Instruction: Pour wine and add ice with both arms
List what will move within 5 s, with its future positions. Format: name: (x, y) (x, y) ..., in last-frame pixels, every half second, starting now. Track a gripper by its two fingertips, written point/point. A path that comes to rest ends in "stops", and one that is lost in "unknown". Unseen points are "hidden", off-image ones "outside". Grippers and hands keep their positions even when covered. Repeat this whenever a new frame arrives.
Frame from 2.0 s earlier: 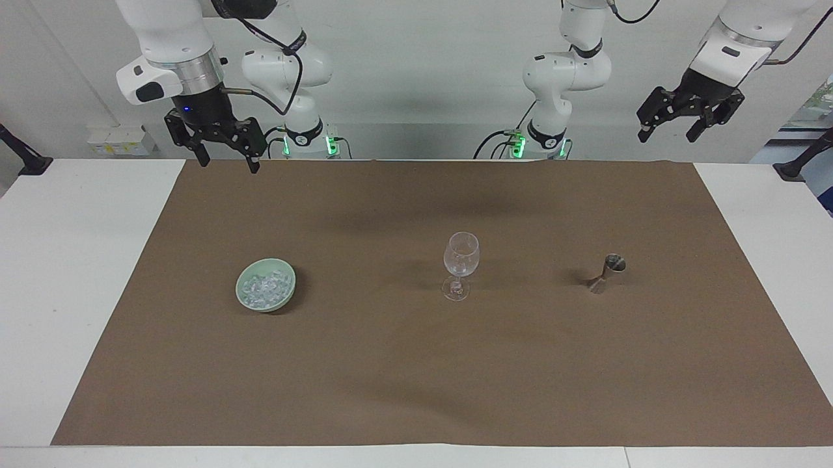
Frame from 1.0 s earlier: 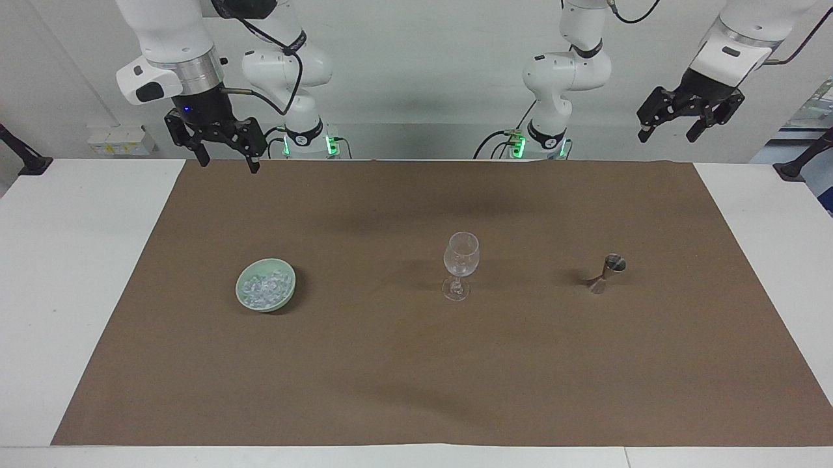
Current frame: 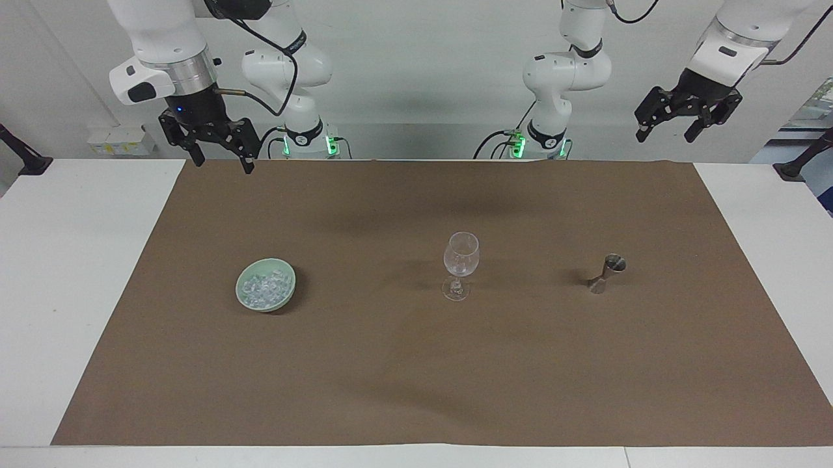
robot's left gripper: (642, 138)/(687, 138) (640, 138)/(686, 138) (641, 136)/(687, 136) (645, 124)/(691, 124) (643, 129)/(687, 130) (654, 159)/(694, 157) (643, 196)/(677, 186) (639, 219)/(660, 198) (654, 238)/(659, 209) (657, 255)/(653, 222) (657, 270)/(648, 235)

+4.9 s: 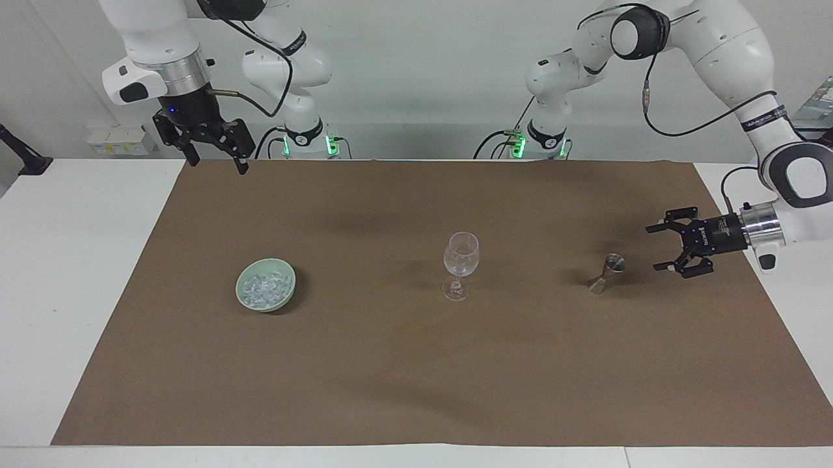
robot's left gripper: (656, 267)/(648, 233) (653, 279)/(643, 245) (643, 284)/(633, 250) (631, 290)/(620, 257) (626, 290)/(615, 259) (619, 291)/(608, 260) (615, 291)/(604, 260) (614, 292)/(602, 261) (607, 288)/(598, 263) (604, 285)/(597, 267) (603, 282)/(598, 270)

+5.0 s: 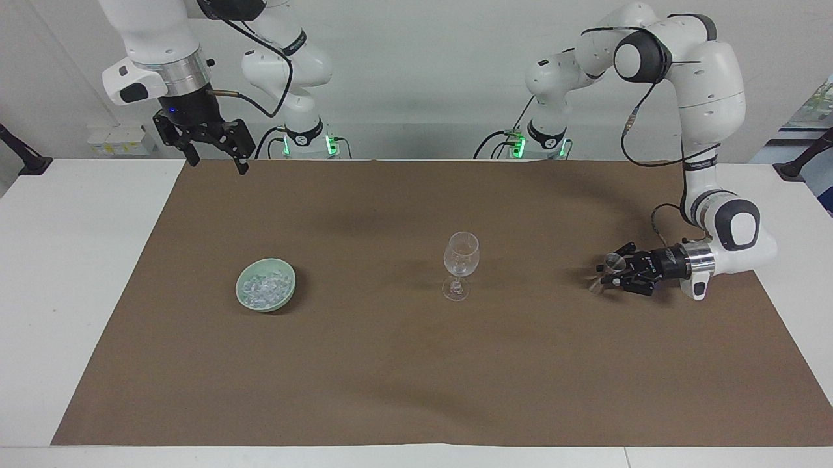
metal jigger: (607, 274) (606, 272) (605, 270) (604, 267) (597, 258) (578, 244) (551, 236) (526, 232) (507, 229) (501, 230) (497, 233)
robot's left gripper: (603, 282)/(598, 270) (602, 280)/(599, 272) (601, 278)/(598, 270) (603, 276)/(600, 268) (594, 269)/(591, 260) (576, 251)/(574, 242) (546, 246)/(545, 237) (520, 242)/(519, 233) (500, 240)/(499, 231) (495, 240)/(495, 232) (490, 242)/(489, 233)

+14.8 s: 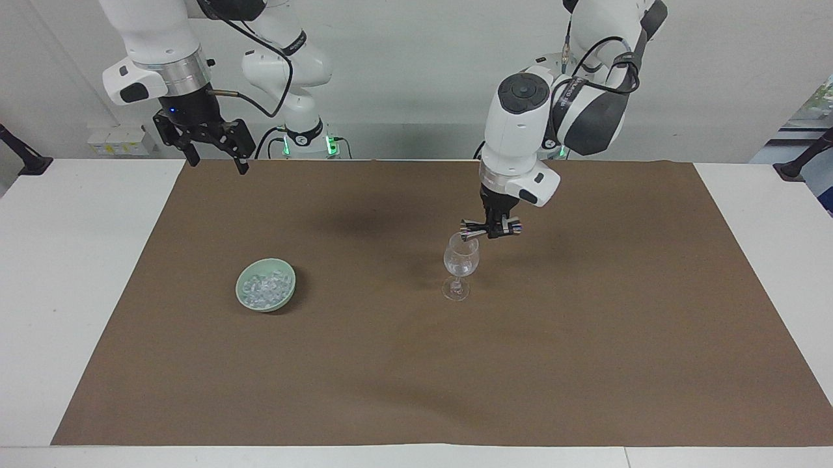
metal jigger: (491, 227) (493, 228) (495, 229) (494, 229) (493, 229) (493, 229) (486, 222) (498, 219) (536, 214) (571, 212) (587, 217)
robot's left gripper: (493, 237)/(491, 229) (496, 238)/(494, 230) (497, 238)/(495, 230) (497, 238)/(494, 230) (496, 237)/(493, 229) (496, 237)/(493, 230) (486, 232)/(486, 224) (492, 230)/(494, 222) (530, 221)/(532, 213) (567, 220)/(570, 213) (579, 225)/(581, 218)
robot's right gripper: (198, 163)/(243, 171) (198, 163)/(244, 171) (199, 163)/(245, 171) (199, 163)/(245, 171) (198, 164)/(244, 171) (191, 164)/(236, 172) (187, 164)/(232, 172) (190, 179)/(234, 187) (204, 209)/(246, 217) (221, 237)/(260, 245) (230, 257)/(268, 263)

